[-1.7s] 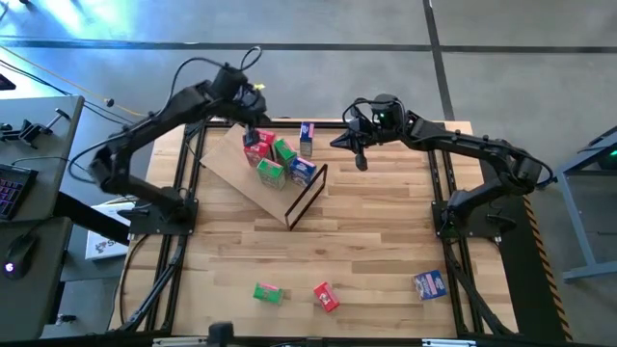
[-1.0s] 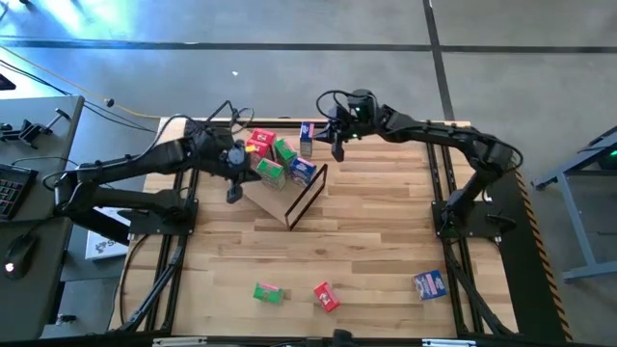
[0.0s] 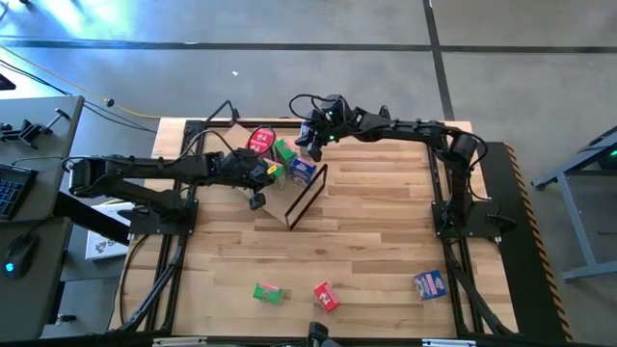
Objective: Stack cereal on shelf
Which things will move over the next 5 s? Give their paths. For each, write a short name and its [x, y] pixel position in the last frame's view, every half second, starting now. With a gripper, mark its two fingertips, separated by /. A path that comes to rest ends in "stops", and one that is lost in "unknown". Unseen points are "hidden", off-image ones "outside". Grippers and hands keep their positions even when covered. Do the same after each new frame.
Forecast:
green cereal box: [271, 174] [273, 173] [275, 172] [276, 170] [276, 167] [275, 164] stops
robot's left gripper: [273, 183]/[273, 183] [269, 183]/[269, 183] [267, 177]/[267, 177] [269, 170]/[269, 170] [278, 183]/[278, 183] [279, 177]/[279, 177] [281, 174]/[281, 174] [284, 176]/[284, 176] [284, 176]/[284, 176] [281, 179]/[281, 179] [256, 169]/[256, 169]

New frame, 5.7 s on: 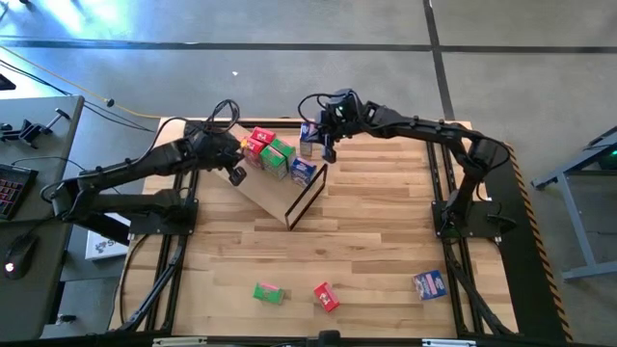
robot's left gripper: [244, 157]/[244, 157] [248, 155]/[248, 155] [248, 155]/[248, 155] [260, 167]/[260, 167] [267, 186]/[267, 186] [271, 190]/[271, 190] [273, 181]/[273, 181] [269, 173]/[269, 173] [269, 175]/[269, 175] [270, 177]/[270, 177] [270, 180]/[270, 180]
robot's right gripper: [306, 141]/[306, 141] [307, 144]/[307, 144] [307, 144]/[307, 144] [319, 142]/[319, 142] [340, 159]/[340, 159] [350, 174]/[350, 174] [331, 134]/[335, 131] [303, 129]/[317, 126] stops

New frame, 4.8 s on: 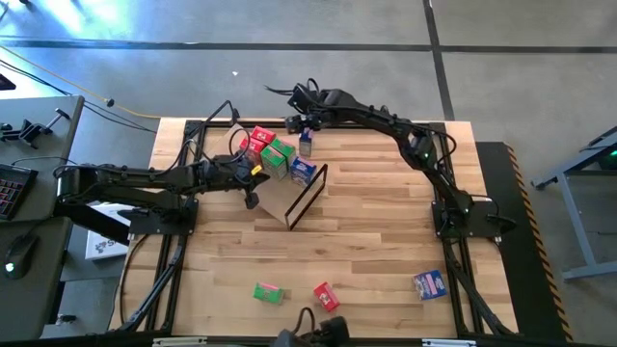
green cereal box: [275, 162] [275, 162] [275, 162] [275, 162] [275, 162] [273, 161] [269, 159] [264, 157] stops
red cereal box: [253, 151] [253, 151] [253, 151] [253, 151] [253, 151] [252, 151] [249, 148] [244, 144] stops
blue cereal box: [306, 139] [306, 139] [310, 139] [314, 131] [305, 135] [286, 155] [283, 168] [283, 173] [284, 176] [284, 184] [284, 197]
robot's left gripper: [270, 178]/[270, 178] [270, 180]/[270, 180] [268, 182]/[268, 182] [262, 177]/[262, 177] [257, 174]/[257, 174] [257, 174]/[257, 174] [257, 175]/[257, 175] [257, 175]/[257, 175] [258, 177]/[258, 177] stops
robot's right gripper: [300, 127]/[316, 124] [299, 132]/[314, 130] [303, 133]/[314, 132] [306, 128]/[313, 126] [310, 122]/[318, 118] [287, 157]/[292, 150] [286, 170]/[291, 163] [286, 176]/[291, 169] [288, 177]/[293, 170] [287, 179]/[294, 168] [299, 169]/[300, 165]

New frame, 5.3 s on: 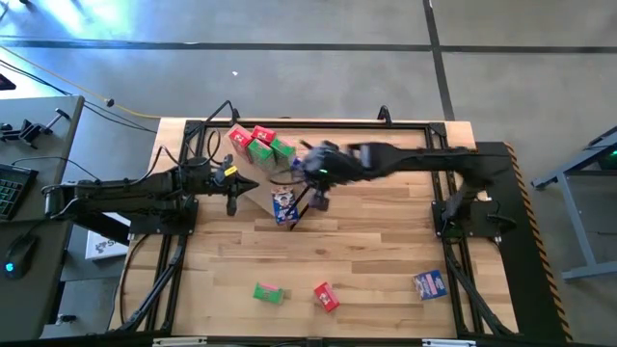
blue cereal box: [284, 205] [284, 205] [284, 205] [280, 209] [276, 213] [273, 215] [273, 215] [275, 214] [278, 211] [279, 206] [279, 203]
robot's left gripper: [259, 185]/[259, 185] [256, 206]/[256, 206] [265, 216]/[265, 216] [263, 219]/[264, 222] [256, 219]/[256, 234] [251, 220]/[255, 236] [255, 226]/[258, 239] [263, 225]/[264, 228] [267, 222]/[267, 222] [267, 216]/[267, 216] [268, 206]/[268, 206]
robot's right gripper: [306, 180]/[306, 180] [329, 217]/[329, 216] [310, 216]/[310, 216] [290, 216]/[290, 216] [291, 218]/[291, 218] [291, 219]/[291, 219] [290, 220]/[290, 220] [289, 220]/[289, 219] [299, 208]/[299, 207] stops

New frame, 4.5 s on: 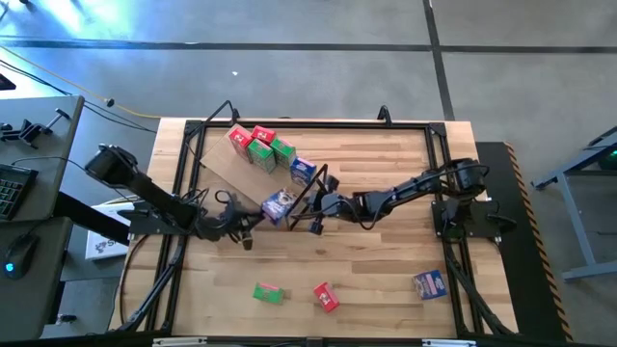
blue cereal box: [279, 206] [279, 203] [290, 193] [294, 190] [294, 190] [293, 189] [292, 187] stops
robot's left gripper: [267, 216]/[267, 216] [268, 206]/[268, 206] [276, 203]/[276, 203] [278, 205]/[278, 205] [277, 205]/[277, 205] [278, 200]/[278, 200] [292, 200]/[292, 200] [293, 195]/[293, 195] [284, 192]/[284, 193] [286, 195]/[286, 195] [290, 194]/[290, 194]
robot's right gripper: [303, 200]/[303, 200] [301, 204]/[301, 204] [302, 206]/[302, 206] [307, 203]/[307, 203] [300, 208]/[300, 208] [303, 198]/[303, 198] [323, 203]/[323, 203] stops

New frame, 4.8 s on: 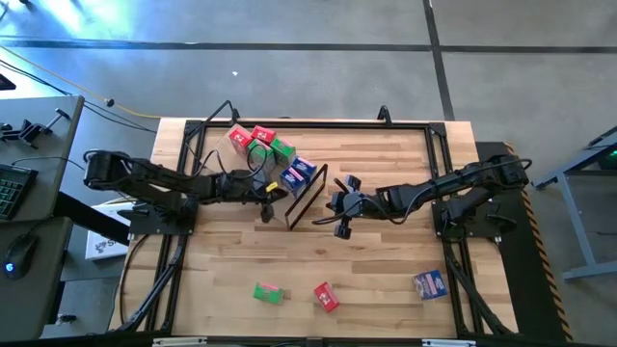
red cereal box: [242, 143] [242, 143] [243, 143] [243, 144] [244, 145] [248, 149] [251, 152] stops
robot's left gripper: [288, 195]/[288, 195] [286, 191]/[286, 191] [251, 153]/[251, 153] [230, 128]/[230, 128] [228, 126]/[228, 126] [236, 135]/[236, 135] [239, 140]/[239, 140] [241, 138]/[241, 138] [228, 143]/[228, 143] [243, 160]/[243, 160] [254, 163]/[254, 163]

